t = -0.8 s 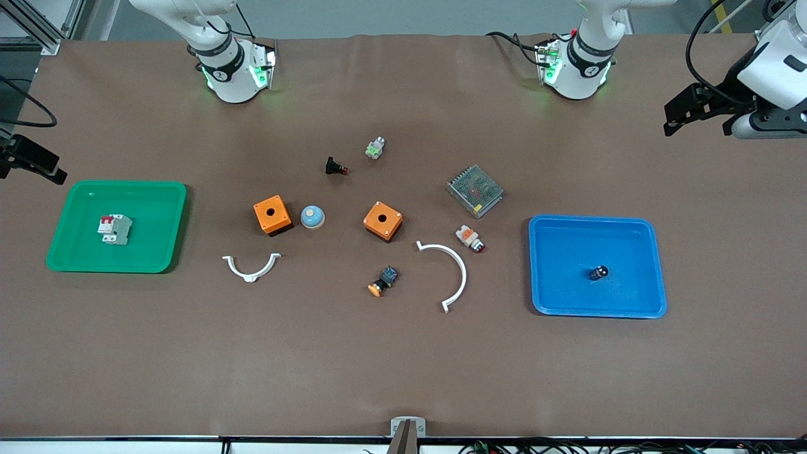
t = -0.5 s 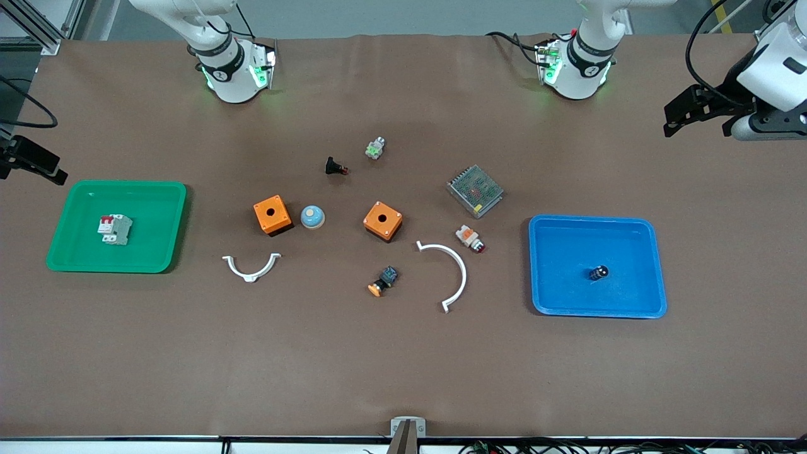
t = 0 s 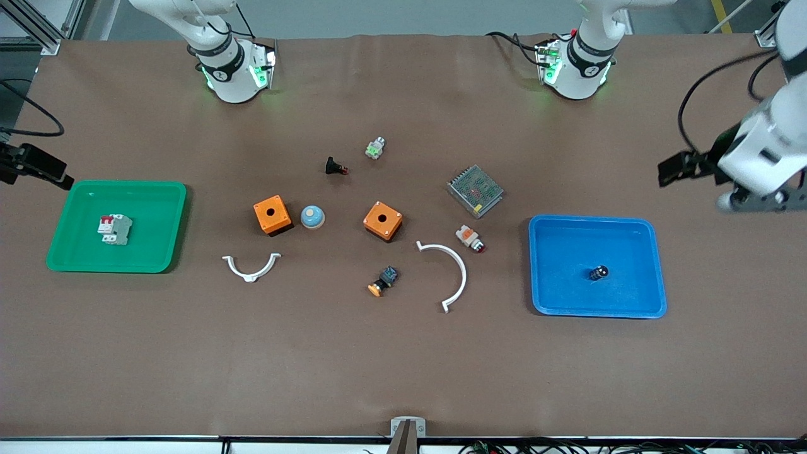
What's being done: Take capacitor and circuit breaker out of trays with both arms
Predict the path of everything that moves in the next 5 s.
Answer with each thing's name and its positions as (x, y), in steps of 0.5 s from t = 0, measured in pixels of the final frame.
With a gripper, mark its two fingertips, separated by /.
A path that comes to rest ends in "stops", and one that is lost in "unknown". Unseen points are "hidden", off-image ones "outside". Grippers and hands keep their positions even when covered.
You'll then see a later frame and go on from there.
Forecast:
white and red circuit breaker: (115, 230) (115, 230) (115, 230) (115, 230) (115, 230) (114, 230) (114, 230) (126, 237) (197, 247) (262, 258) (283, 261)
small black capacitor: (598, 272) (598, 272) (598, 272) (598, 272) (598, 272) (581, 262) (543, 239) (458, 215) (421, 209) stops
robot's left gripper: (661, 184)/(712, 181) (629, 253)/(671, 250) (602, 272)/(630, 270) (593, 274)/(617, 272) (589, 273)/(608, 272) (596, 274)/(609, 273) (550, 248)/(564, 247) (461, 222)/(473, 219) (427, 212)/(437, 208) (416, 216)/(439, 208) (469, 254)/(505, 239)
robot's right gripper: (18, 180)/(69, 185) (38, 193)/(87, 199) (44, 213)/(84, 217) (50, 227)/(86, 227) (83, 227)/(115, 227) (95, 228)/(121, 227) (104, 228)/(117, 227) (106, 232)/(120, 232) (185, 247)/(200, 249) (258, 254)/(273, 256) (282, 260)/(296, 263)

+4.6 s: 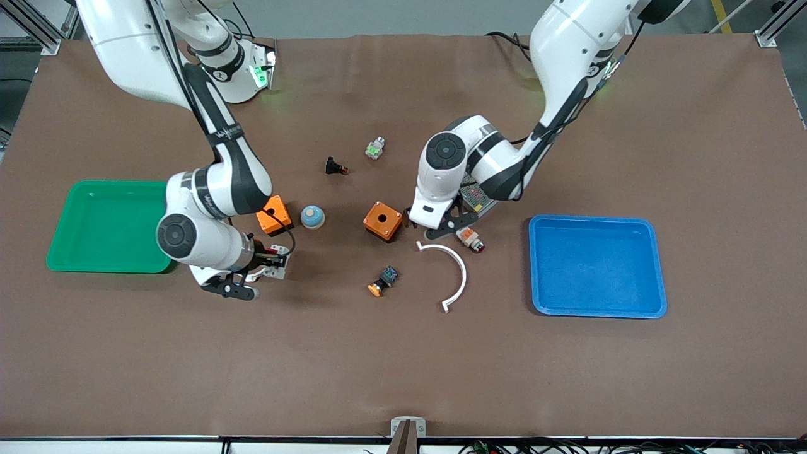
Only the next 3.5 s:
white and red circuit breaker: (277, 261) (285, 261) (292, 261) stops
small black capacitor: (415, 216) (423, 214) (431, 212) stops
robot's left gripper: (414, 224)/(443, 212) (508, 261)/(547, 248) (622, 246)/(672, 240) (656, 200)/(713, 197) (672, 176)/(727, 173) (668, 172)/(721, 170) (656, 164)/(709, 164) (649, 164)/(702, 162)
robot's right gripper: (267, 258)/(281, 261) (285, 260)/(298, 262) (269, 251)/(299, 257) (174, 223)/(209, 227) (101, 172)/(143, 175) (48, 160)/(95, 163) (17, 159)/(68, 162) (17, 177)/(68, 180)

